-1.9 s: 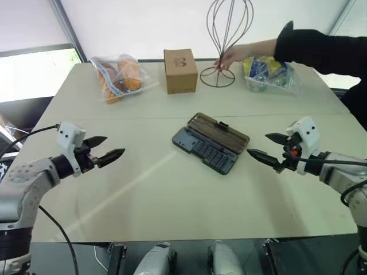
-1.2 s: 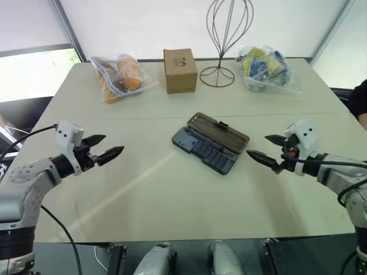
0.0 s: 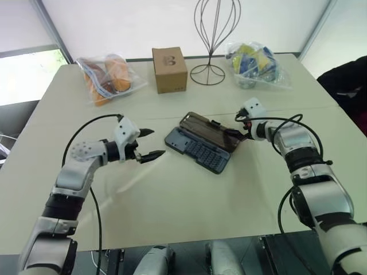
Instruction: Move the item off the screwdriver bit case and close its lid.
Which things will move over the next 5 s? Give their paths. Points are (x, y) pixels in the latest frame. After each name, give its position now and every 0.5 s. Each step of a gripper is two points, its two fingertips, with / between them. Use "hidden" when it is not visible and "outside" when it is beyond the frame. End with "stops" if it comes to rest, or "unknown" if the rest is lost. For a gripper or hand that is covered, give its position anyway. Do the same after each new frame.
dark screwdriver bit case with hinged lid: (203, 143) (201, 152) (199, 162) (198, 168) (197, 171) (197, 171) (200, 171) (201, 171) (198, 172) (200, 166) (200, 166)
left gripper: (154, 131)/(166, 151) (148, 137)/(159, 158) (142, 143)/(152, 164) (142, 143)/(153, 163) (142, 142)/(155, 160) (166, 172)/(169, 178) (173, 182)/(174, 185) (176, 182)/(177, 184) (178, 180)/(178, 182) (179, 179)/(179, 182) (178, 175)/(178, 177)
right gripper: (236, 117)/(223, 131) (227, 126)/(220, 135) (217, 135)/(216, 138) (215, 129)/(214, 139) (218, 114)/(216, 137) (229, 113)/(220, 136) (228, 116)/(217, 138) (215, 125)/(206, 146) (214, 142)/(211, 148) (214, 137)/(214, 140) (212, 134)/(213, 137)

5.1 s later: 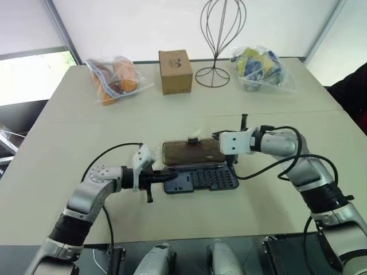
left gripper: (177, 174)/(177, 176) (172, 158)/(172, 160) (175, 173)/(175, 175) (178, 178)/(178, 180) (179, 179)/(179, 181) (181, 180)/(181, 182) (182, 176)/(182, 178) (183, 171)/(183, 173) (151, 124)/(151, 125) (173, 146)/(173, 148) (176, 143)/(176, 144)
right gripper: (212, 134)/(212, 136) (219, 125)/(218, 127) (216, 128)/(215, 130) (211, 136)/(210, 139) (209, 141)/(209, 144) (207, 146)/(208, 150) (210, 144)/(211, 147) (213, 142)/(213, 144) (213, 142)/(213, 144) (211, 134)/(212, 142) (245, 85)/(229, 117)

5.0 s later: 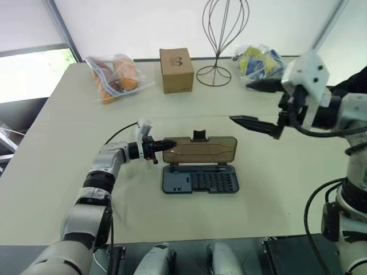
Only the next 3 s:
dark screwdriver bit case with hinged lid: (200, 164) (205, 178) (204, 178) (204, 178) (203, 179) (202, 181) (201, 182)
left gripper: (176, 143)/(176, 144) (181, 159)/(181, 160) (194, 139)/(194, 141) (201, 159)/(201, 161) (201, 162)/(199, 164) (200, 164)/(198, 166) (199, 166)/(197, 168)
right gripper: (245, 85)/(229, 117) (240, 122)/(227, 148) (204, 189)/(201, 199) (205, 197)/(204, 200) (202, 196)/(201, 199) (199, 195)/(198, 198) (197, 194)/(196, 198)

